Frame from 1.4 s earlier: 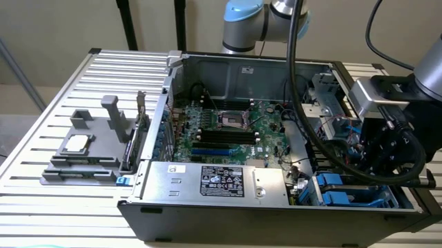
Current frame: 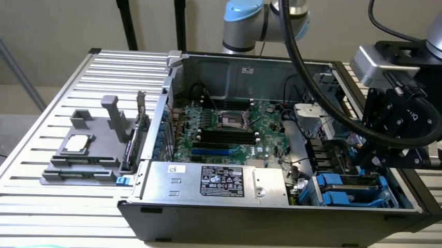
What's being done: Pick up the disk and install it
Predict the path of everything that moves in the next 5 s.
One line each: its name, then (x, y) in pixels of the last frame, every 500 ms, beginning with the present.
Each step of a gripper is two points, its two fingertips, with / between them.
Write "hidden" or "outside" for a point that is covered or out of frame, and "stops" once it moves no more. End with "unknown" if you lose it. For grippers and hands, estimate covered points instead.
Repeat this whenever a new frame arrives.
black robot gripper: (371, 165)/(378, 166) (368, 164)/(376, 165) (366, 163)/(373, 164) (365, 163)/(373, 164) (365, 163)/(373, 164) (360, 162)/(380, 165) (355, 161)/(388, 165) (356, 158)/(390, 162) (354, 158)/(387, 162) (351, 159)/(384, 162) (350, 159)/(382, 162)

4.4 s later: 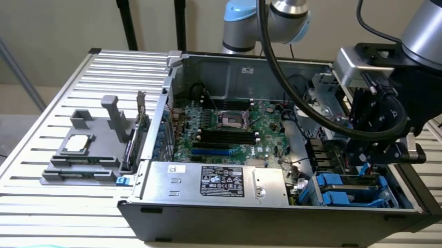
black robot gripper: (352, 158)/(384, 162) (350, 159)/(382, 162) (348, 159)/(380, 163) (347, 160)/(378, 163) (348, 162)/(379, 165) (349, 164)/(380, 167) (350, 166)/(382, 169) (350, 169)/(382, 172) (349, 171)/(380, 175) stops

